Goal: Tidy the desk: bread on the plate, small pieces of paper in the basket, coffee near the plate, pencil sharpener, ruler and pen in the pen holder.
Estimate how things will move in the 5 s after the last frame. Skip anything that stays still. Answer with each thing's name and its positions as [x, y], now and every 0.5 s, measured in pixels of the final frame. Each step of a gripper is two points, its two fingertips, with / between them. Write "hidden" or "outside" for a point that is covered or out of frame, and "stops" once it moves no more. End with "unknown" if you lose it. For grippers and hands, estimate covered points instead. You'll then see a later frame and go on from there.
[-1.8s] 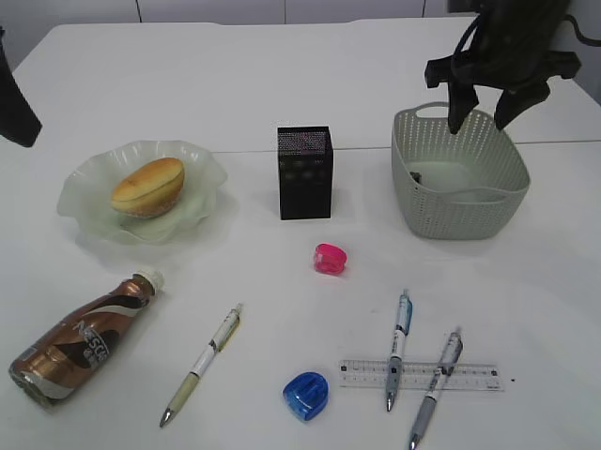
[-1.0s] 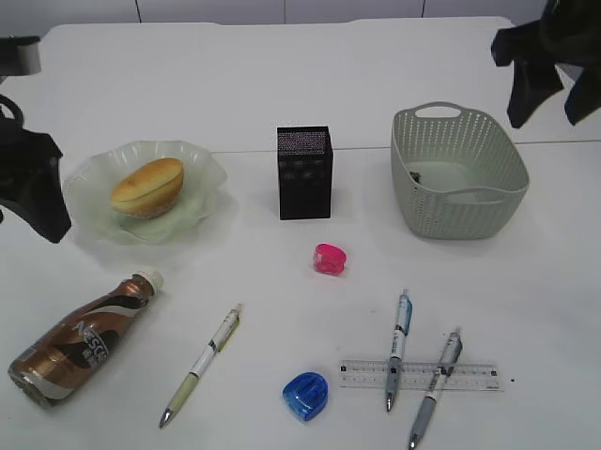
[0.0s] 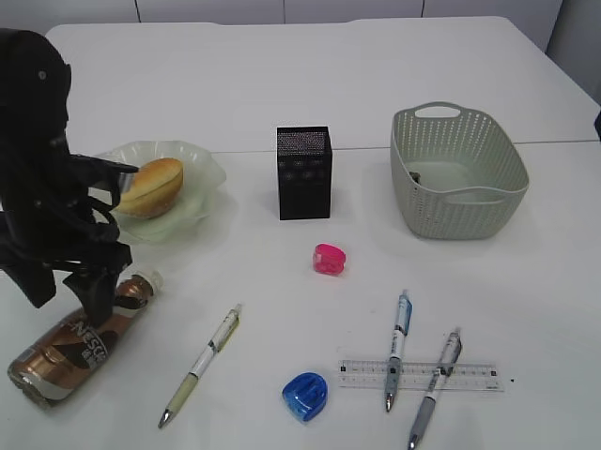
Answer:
brown Nescafe coffee bottle: [85, 339] [85, 339] [85, 339] [85, 339] [83, 340] [82, 340] [82, 337] [85, 309] [79, 290] [88, 224] [105, 214]
robot's left gripper: [45, 304]/[95, 320] [77, 302]/[123, 319] [88, 304]/[131, 322] [86, 320]/[129, 338] [91, 321]/[123, 335] [96, 322]/[119, 332] [97, 323]/[120, 333] [99, 289]/[124, 297] [91, 268]/[118, 273] [88, 194]/[116, 197] [104, 192]/[130, 194]

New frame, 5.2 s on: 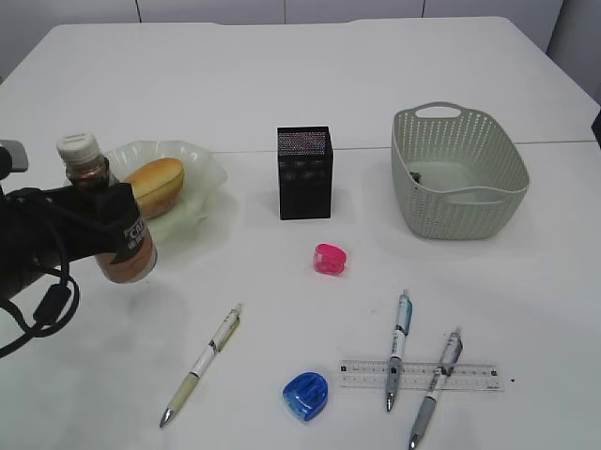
brown Nescafe coffee bottle: [111, 214] [113, 247] stops
robot's left gripper: [111, 196]/[136, 197] [113, 233]/[138, 234] [112, 233]/[136, 233] [105, 225]/[142, 225] [97, 199]/[136, 199] [81, 176]/[123, 180] [38, 147]/[85, 154] outside/[30, 210] outside outside outside
robot's right gripper: outside outside outside outside outside outside outside [589, 128]/outside [584, 109]/outside outside [590, 254]/outside

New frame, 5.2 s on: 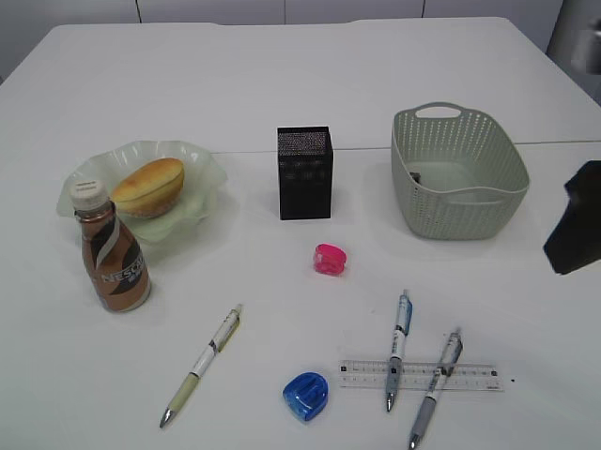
robot's right gripper: [554, 258]/outside [436, 243]/[467, 219] [360, 246]/[375, 219] [342, 259]/[353, 231] [323, 246]/[334, 218] [320, 263]/[330, 236] [323, 272]/[333, 244] [323, 267]/[333, 239] [319, 266]/[329, 239] [319, 272]/[330, 245] [320, 273]/[330, 248]

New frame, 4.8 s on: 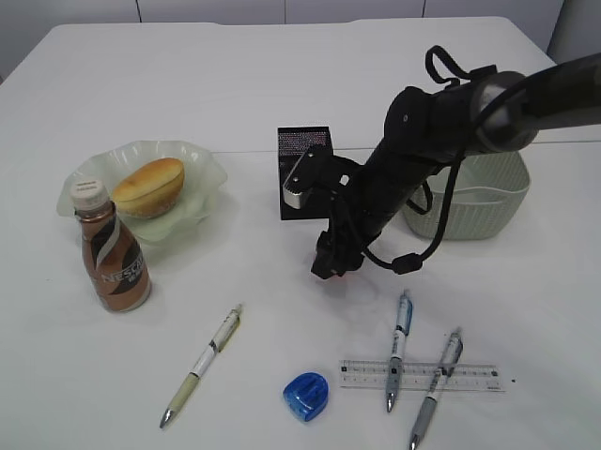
pink pencil sharpener: [330, 259] [331, 260] [331, 262] [335, 242] [335, 165] [333, 94] [322, 118] [311, 135] [304, 139] hidden hidden
robot's right gripper: [319, 273]/[330, 246] [323, 267]/[328, 255] [324, 275]/[328, 265] [318, 257]/[327, 251] [335, 151]/[349, 149] [323, 86]/[337, 84] [313, 115]/[326, 113] [296, 128]/[308, 126] [295, 140]/[309, 136] [289, 143]/[316, 135] [308, 71]/[340, 64]

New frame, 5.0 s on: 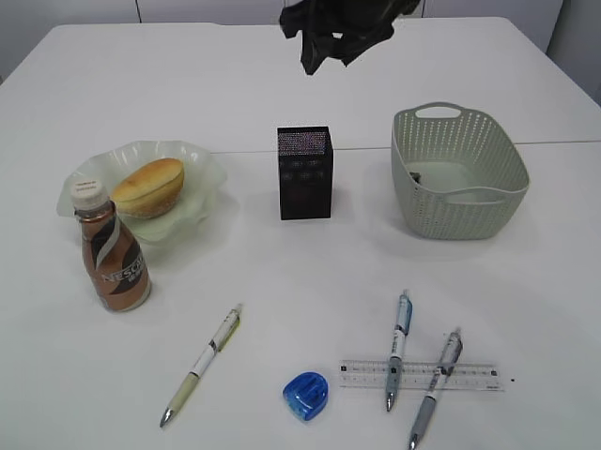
robot's left gripper: outside outside outside outside/[9, 409] [153, 296]/[190, 321] [214, 333]/[249, 361] [215, 332]/[249, 360] [215, 333]/[250, 361] [222, 339]/[257, 367] [228, 345]/[265, 373] [233, 350]/[271, 376]
robot's right gripper: [310, 65]/[343, 57] [331, 39]/[371, 37] [414, 118]/[458, 111] [497, 104]/[545, 89] [576, 194]/outside outside outside outside outside outside outside

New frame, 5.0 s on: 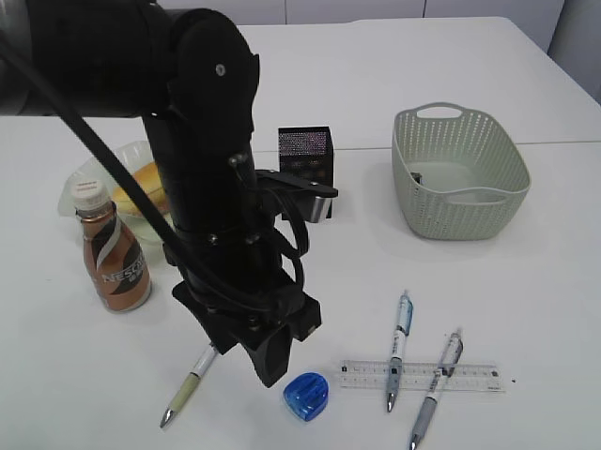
blue pencil sharpener: [306, 396] [306, 396] [306, 396] [306, 396] [306, 396] [306, 396] [306, 396] [306, 396] [306, 396] [305, 397] [283, 411]
robot's left gripper: [233, 350]/[271, 376] [239, 347]/[277, 372] [241, 367]/[282, 397] [282, 375]/[328, 410] [292, 380]/[337, 414] [293, 374]/[336, 408] [291, 372]/[334, 406] [289, 378]/[334, 412] [288, 387]/[332, 421] [293, 390]/[329, 418] [290, 401]/[314, 421]

